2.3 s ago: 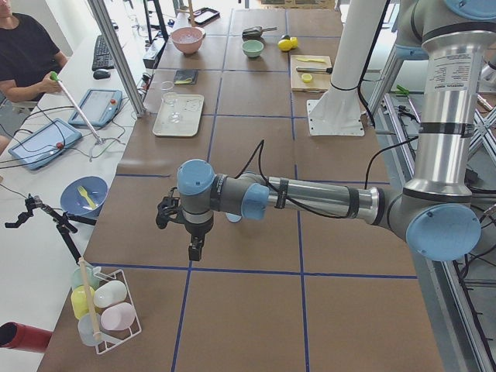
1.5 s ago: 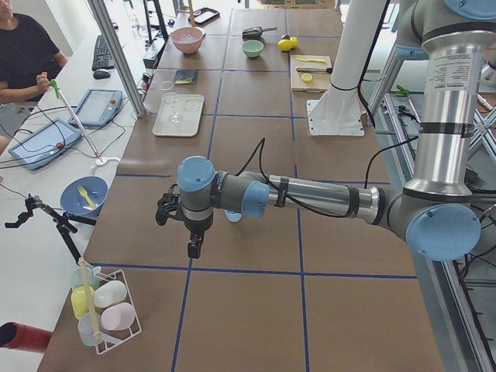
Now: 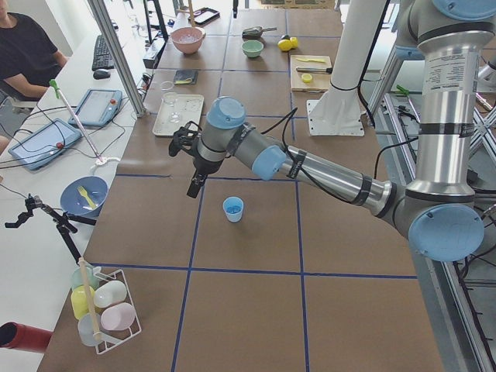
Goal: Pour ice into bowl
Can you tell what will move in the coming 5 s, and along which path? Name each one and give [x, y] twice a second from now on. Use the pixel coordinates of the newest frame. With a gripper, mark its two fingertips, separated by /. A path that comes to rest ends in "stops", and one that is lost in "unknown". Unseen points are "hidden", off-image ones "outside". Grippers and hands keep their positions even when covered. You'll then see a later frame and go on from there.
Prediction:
green bowl: [253, 48] [253, 48] [253, 48] [253, 48] [253, 48] [250, 53] [246, 60] [243, 69] [243, 84] [243, 99] [243, 108]
robot's left gripper: [194, 195]/[204, 173] [219, 183]/[225, 162] [225, 182]/[230, 161] [225, 182]/[229, 161] [225, 183]/[230, 162] [236, 187]/[239, 166] [251, 197]/[250, 178] [253, 215]/[252, 196] [247, 214]/[246, 196] [244, 217]/[243, 199] [239, 221]/[238, 202]
robot's right gripper: [235, 19]/[236, 15] [240, 35]/[241, 31] [249, 42]/[251, 39] [252, 46]/[253, 42] [252, 46]/[252, 46] [250, 44]/[250, 44] [244, 50]/[244, 50] [246, 67]/[246, 67] [248, 79]/[249, 79] [246, 93]/[246, 92] [244, 105]/[244, 105]

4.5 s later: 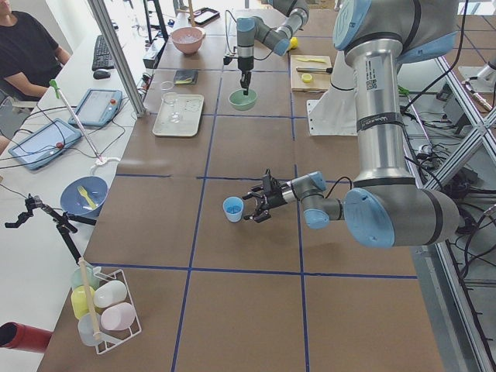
light blue cup: [233, 209] [232, 209] [230, 209] [226, 200] [221, 189] [217, 177] [222, 164] [227, 152] [231, 144] [235, 142] [237, 138]
green bowl: [243, 99] [243, 108] [243, 117] [243, 125] [245, 133] [246, 139] stops
robot's left gripper: [244, 217]/[243, 199] [239, 221]/[238, 202] [229, 221]/[227, 202] [221, 215]/[220, 202] [212, 192]/[213, 179] [210, 187]/[212, 175] [210, 176]/[213, 165] [215, 155]/[219, 146] [226, 147]/[229, 142] [228, 141]/[231, 142] [229, 136]/[232, 143]
robot's right gripper: [246, 93]/[246, 92] [244, 105]/[244, 105] [245, 111]/[245, 111] [245, 119]/[245, 119] [247, 129]/[247, 128] [245, 132]/[246, 127] [240, 121]/[244, 113] [240, 98]/[244, 93] [242, 95]/[245, 89] stops

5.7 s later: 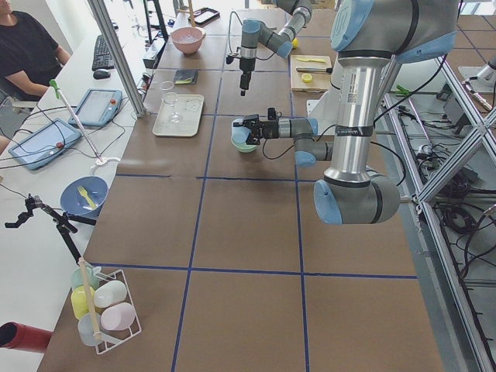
light blue cup: [241, 133] [241, 132] [242, 130] [242, 128] [243, 126] [244, 123] [244, 133] [245, 148] [245, 162] [240, 174] [235, 186]
robot's left gripper: [233, 125]/[234, 138] [233, 122]/[234, 136] [234, 121]/[234, 135] [234, 119]/[235, 134] [234, 117]/[236, 130] [236, 114]/[240, 127] [239, 123]/[245, 130] [241, 138]/[248, 136] [239, 166]/[244, 158] [230, 181]/[233, 169] [228, 197]/[229, 184]
robot's right gripper: [242, 95]/[246, 89] [242, 94]/[246, 89] [242, 94]/[246, 89] [242, 94]/[246, 89] [242, 94]/[246, 89] [243, 95]/[246, 89] [242, 95]/[246, 89] [243, 96]/[247, 91] [246, 104]/[249, 98] [242, 119]/[246, 112] [244, 132]/[248, 124]

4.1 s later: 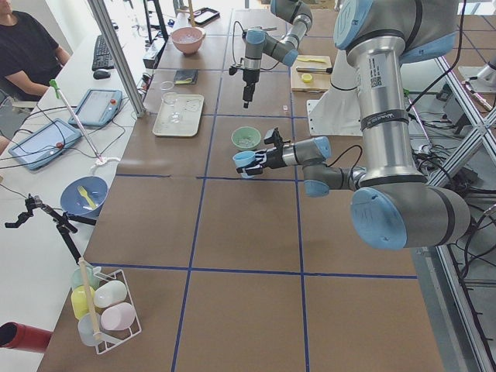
light blue cup: [245, 164] [240, 175] [234, 187] [232, 193] [230, 198] [228, 203] [228, 205] [229, 207] [229, 210] [230, 213] [231, 213]
green bowl: [246, 139] [246, 139] [246, 139] [241, 132] [236, 123] [232, 114] [235, 99] [237, 84] [239, 75] [240, 68] [241, 64]
robot's left gripper: [238, 169]/[242, 161] [230, 182]/[232, 170] [228, 198]/[229, 185] [228, 203]/[229, 189] [226, 209]/[226, 195] [223, 213]/[222, 199] [222, 216]/[221, 202] [223, 217]/[222, 203] [224, 222]/[223, 207] [226, 224]/[225, 205] [226, 221]/[225, 203]
robot's right gripper: [245, 106]/[249, 100] [242, 122]/[246, 114] [244, 133]/[248, 124] [246, 132]/[247, 130] [242, 125]/[242, 124] [235, 108]/[236, 107] [237, 87]/[237, 87] [240, 75]/[240, 75] [241, 70]/[241, 69] [242, 63]/[242, 63] [243, 59]/[243, 58]

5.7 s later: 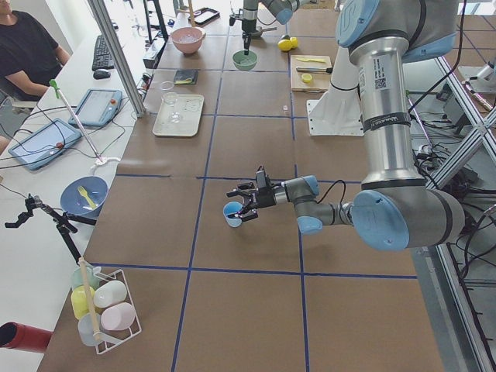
green bowl: [245, 60] [246, 55] [247, 52] [249, 49] [252, 48] stops
robot's left gripper: [227, 214]/[227, 196] [221, 201]/[222, 184] [201, 190]/[206, 176] [192, 189]/[200, 176] [174, 191]/[185, 179] [167, 198]/[182, 186] [171, 212]/[188, 195] [194, 243]/[207, 218] [216, 265]/[224, 239] stops
robot's right gripper: [246, 54]/[246, 54] [246, 49]/[246, 48] [246, 47]/[246, 47] [253, 41]/[253, 41] [252, 39]/[252, 36] [249, 28]/[246, 21] [248, 13]/[245, 7] [250, 8]/[248, 3] stops

